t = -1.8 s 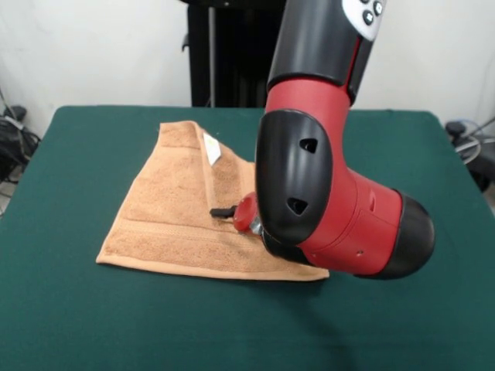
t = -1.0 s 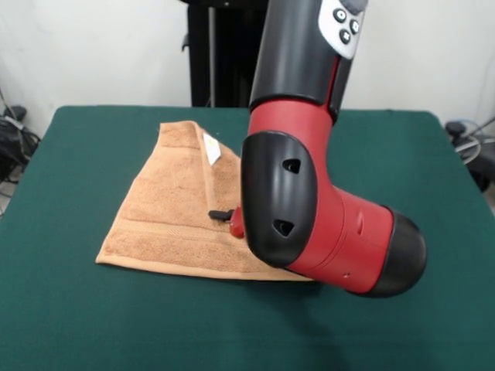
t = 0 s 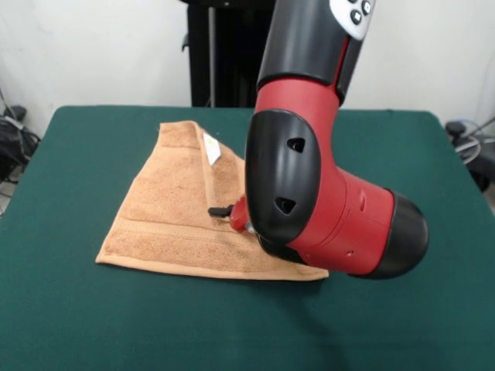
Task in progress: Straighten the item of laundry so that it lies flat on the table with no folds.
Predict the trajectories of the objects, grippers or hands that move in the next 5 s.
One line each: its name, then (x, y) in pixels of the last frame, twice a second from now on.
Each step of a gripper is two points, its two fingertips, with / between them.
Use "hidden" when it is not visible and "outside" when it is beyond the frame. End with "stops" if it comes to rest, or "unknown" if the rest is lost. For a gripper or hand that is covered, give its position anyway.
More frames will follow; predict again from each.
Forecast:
gripper: (237, 229)/(217, 218) (233, 223)/(212, 212) (223, 212)/(202, 201) (221, 208)/(200, 197) (216, 203)/(196, 191) (216, 202)/(196, 191) (216, 204)/(196, 193) (217, 226)/(196, 216) (219, 227)/(198, 216) (220, 224)/(199, 214) (230, 218)/(209, 208)

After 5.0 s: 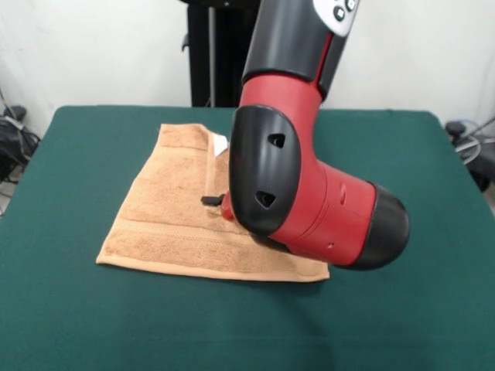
gripper: (230, 218)/(209, 208) (225, 209)/(205, 198) (225, 209)/(204, 198) (225, 208)/(204, 197) (214, 186)/(193, 174) (192, 152)/(172, 138) (198, 153)/(177, 138) (230, 147)/(209, 130) (240, 129)/(219, 111) (252, 115)/(231, 97) (274, 118)/(253, 99)

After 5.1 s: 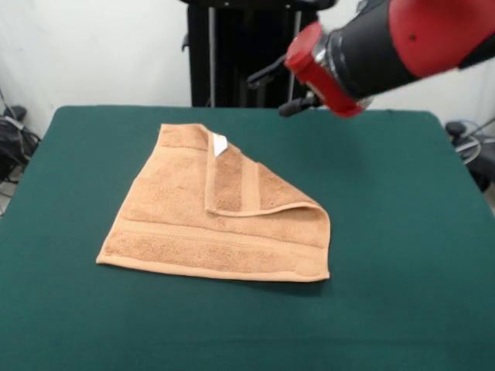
gripper: (280, 109)/(258, 90) (267, 67)/(244, 47) (248, 42)/(226, 21) (277, 22)/(257, 3) (291, 6)/outside (285, 16)/outside (281, 36)/(263, 21) (276, 52)/(258, 36) (277, 36)/(260, 21) (287, 17)/(270, 2) (313, 37)/(296, 25)

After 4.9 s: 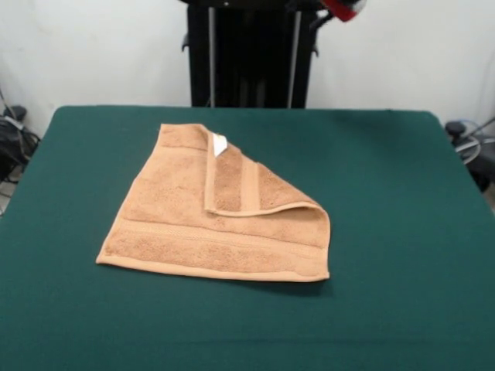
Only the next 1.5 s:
gripper: (310, 32)/(293, 19) (321, 65)/(304, 54) (316, 60)/(300, 49) (324, 24)/(309, 13)

